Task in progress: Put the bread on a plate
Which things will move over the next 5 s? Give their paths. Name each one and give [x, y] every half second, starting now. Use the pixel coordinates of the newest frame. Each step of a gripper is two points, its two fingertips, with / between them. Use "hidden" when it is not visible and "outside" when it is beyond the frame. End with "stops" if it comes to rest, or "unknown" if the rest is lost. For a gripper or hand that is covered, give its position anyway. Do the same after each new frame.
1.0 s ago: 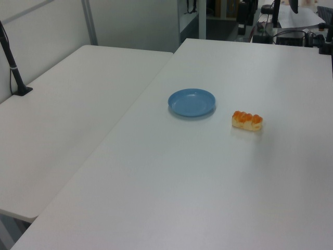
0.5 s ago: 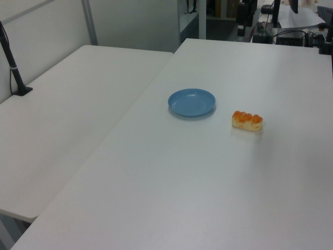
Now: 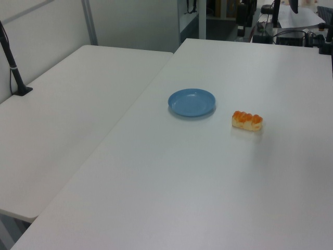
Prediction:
gripper: [248, 27]/[240, 36] [249, 30]/[243, 39] [252, 32]/[246, 42] [253, 33]/[246, 42] [255, 36]/[248, 45] [260, 64]/[254, 75] [251, 89]/[245, 102] [248, 102]/[241, 115] [251, 107]/[245, 121] [252, 115]/[246, 130] [249, 122]/[246, 128]

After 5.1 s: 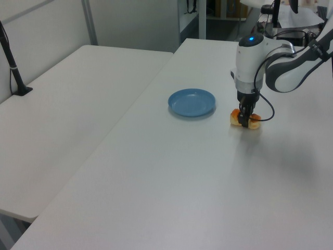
orange-topped bread roll: [246, 119] [228, 93] [209, 84] [200, 90] [196, 97] [193, 100] stops
gripper: [248, 121]/[245, 127] [229, 94]/[225, 99] [212, 82]/[207, 87] [201, 89]/[196, 94] [200, 100]/[195, 104] [200, 96]/[189, 105] [200, 79]/[186, 88] [236, 24]/[225, 34] [260, 20]/[252, 31] [261, 22]/[254, 33] [256, 21]/[248, 30]

